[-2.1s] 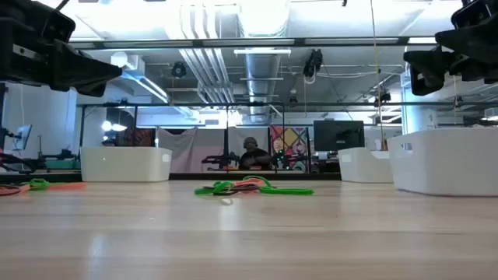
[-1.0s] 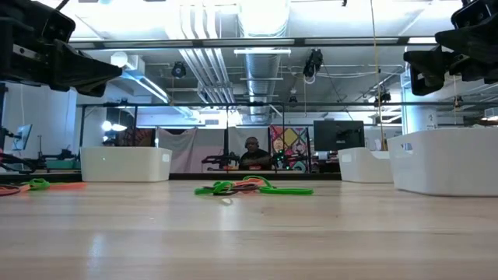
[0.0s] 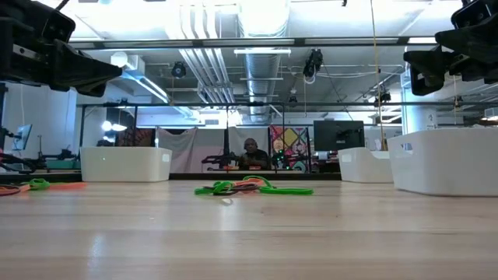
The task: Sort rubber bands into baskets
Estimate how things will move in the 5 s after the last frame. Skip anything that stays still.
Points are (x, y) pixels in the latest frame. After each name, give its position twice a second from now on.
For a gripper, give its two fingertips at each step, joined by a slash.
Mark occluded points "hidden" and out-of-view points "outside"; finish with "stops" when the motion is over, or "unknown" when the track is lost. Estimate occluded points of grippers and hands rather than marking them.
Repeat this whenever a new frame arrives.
green rubber band: (286, 191) (286, 191) (286, 191) (286, 191) (286, 191) (291, 188) (299, 184) (306, 180) (387, 96) hidden hidden
robot's right gripper: (434, 55)/(408, 70) (434, 55)/(408, 70) (434, 54)/(408, 69) (378, 64)/(376, 80) (311, 93)/(311, 105) (290, 172)/(295, 171) (291, 199)/(295, 196) (299, 188)/(299, 188) (388, 98)/(388, 98) (472, 156)/(472, 156) (475, 165)/(492, 162)

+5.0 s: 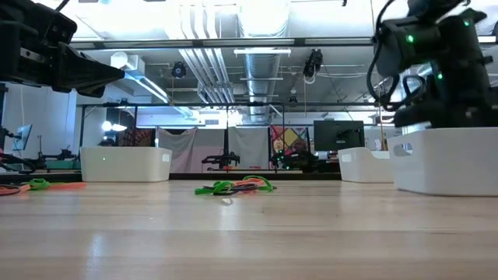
green rubber band: (258, 184) (258, 184) (258, 184) (279, 161) (306, 132) (333, 103) (454, 121) hidden hidden hidden hidden
white plastic basket: (454, 162) (454, 162) (453, 162) (452, 162) (452, 162) (452, 162) (452, 162) (452, 162) (441, 162) (431, 162) (429, 162)
robot's left gripper: (121, 75)/(121, 75) (121, 75)/(121, 75) (121, 75)/(121, 75) (121, 75)/(121, 75) (121, 75)/(121, 75) (121, 75)/(121, 75) (121, 75)/(121, 75) (121, 75)/(121, 75) (121, 75)/(121, 75) (122, 35)/(122, 35) (130, 42)/(130, 42)
robot's right gripper: (475, 165)/(492, 162) (364, 110)/(381, 112) (266, 159)/(280, 161) (243, 180)/(256, 182) (264, 172)/(265, 172) (326, 99)/(327, 99) (439, 124)/(439, 123) (461, 168)/(461, 168) (440, 150)/(446, 149) (396, 152)/(414, 153) (361, 102)/(375, 104)

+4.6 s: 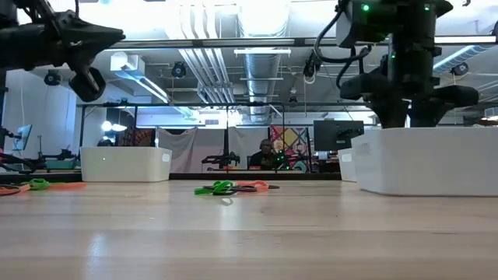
green rubber band: (214, 188) (214, 188) (214, 188) (214, 188) (213, 187) (239, 163) (304, 108) (316, 109) (292, 147) (298, 108) (331, 127)
dark purple rubber band: (234, 191) (234, 191) (234, 191) (234, 191) (234, 190) (258, 178) (322, 151) (322, 162) (281, 199) stops
robot's left gripper: (124, 36)/(124, 36) (137, 42)/(137, 42) (138, 52)/(138, 52) (133, 100)/(133, 100) (132, 141)/(132, 141) (141, 147)/(141, 146) (185, 140)/(185, 139) (191, 125)/(191, 124) (186, 129)/(187, 128) (249, 169)/(249, 169) (268, 191)/(268, 191)
robot's right gripper: (393, 151)/(411, 152) (349, 95)/(361, 98) (256, 94)/(261, 102) (241, 170)/(242, 169) (225, 189)/(226, 188) (241, 161)/(241, 161) (335, 87)/(335, 87) (278, 54)/(278, 54) (295, 127)/(295, 127) (294, 99)/(294, 99) (375, 112)/(375, 112)

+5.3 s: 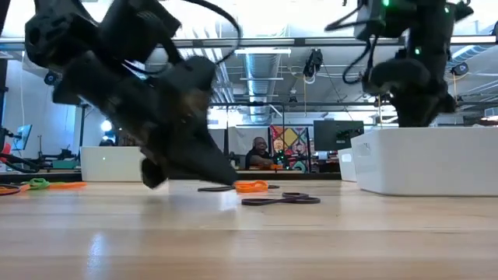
green rubber band: (51, 184) (51, 184) (51, 184) (51, 184) (51, 184) (51, 184) (44, 184) (161, 140) (242, 149) (254, 168) (243, 184)
robot's left gripper: (233, 178)/(234, 177) (116, 164)/(116, 163) (75, 165)/(75, 165) (53, 181)/(58, 183) (51, 186)/(61, 188) (60, 187)/(69, 189) (44, 190)/(45, 190) (181, 128)/(181, 128) (262, 140)/(262, 140) (254, 152)/(258, 147) (196, 133)/(201, 119)
robot's right gripper: (405, 148)/(405, 148) (407, 149)/(417, 152) (364, 87)/(379, 101) (352, 45)/(365, 63) (358, 56)/(370, 71) (358, 56)/(370, 71) (363, 51)/(374, 68) (352, 43)/(358, 57) (328, 58)/(334, 70) (297, 103)/(305, 111) (257, 147)/(268, 147)

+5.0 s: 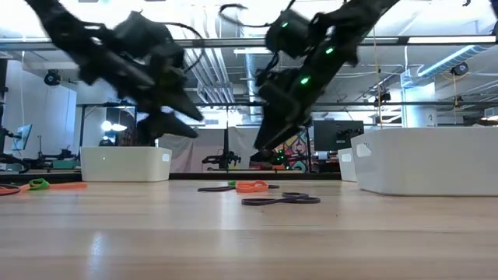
green rubber band: (243, 184) (243, 184) (243, 184) (332, 143) (421, 103) hidden hidden hidden hidden hidden hidden
robot's left gripper: (196, 133)/(201, 119) (159, 148)/(159, 136) (153, 146)/(151, 135) (158, 145)/(156, 135) (179, 115)/(177, 101) (152, 95)/(146, 73) (157, 71)/(151, 46) (163, 49)/(157, 20) (177, 76)/(174, 45) (192, 83)/(187, 34) (169, 70)/(161, 15)
robot's right gripper: (257, 147)/(268, 147) (225, 177)/(234, 175) (248, 190)/(249, 189) (287, 112)/(287, 112) (406, 105)/(406, 105) (443, 164)/(444, 163) (428, 119)/(436, 117) outside outside outside outside

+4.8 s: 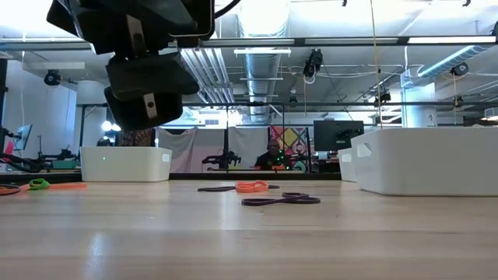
robot's left gripper: (188, 80)/(183, 31) (128, 91)/(115, 46) (100, 96)/(89, 64) (73, 99)/(62, 67) (106, 96)/(99, 69) (114, 98)/(108, 75) (96, 98)/(87, 82) (70, 93)/(63, 76) (77, 95)/(70, 78) (84, 94)/(76, 75) (85, 93)/(76, 73)
robot's right gripper: outside outside (341, 62)/(341, 62) (413, 141)/(413, 140) (407, 143)/(422, 140) outside/(457, 21) outside outside outside outside outside

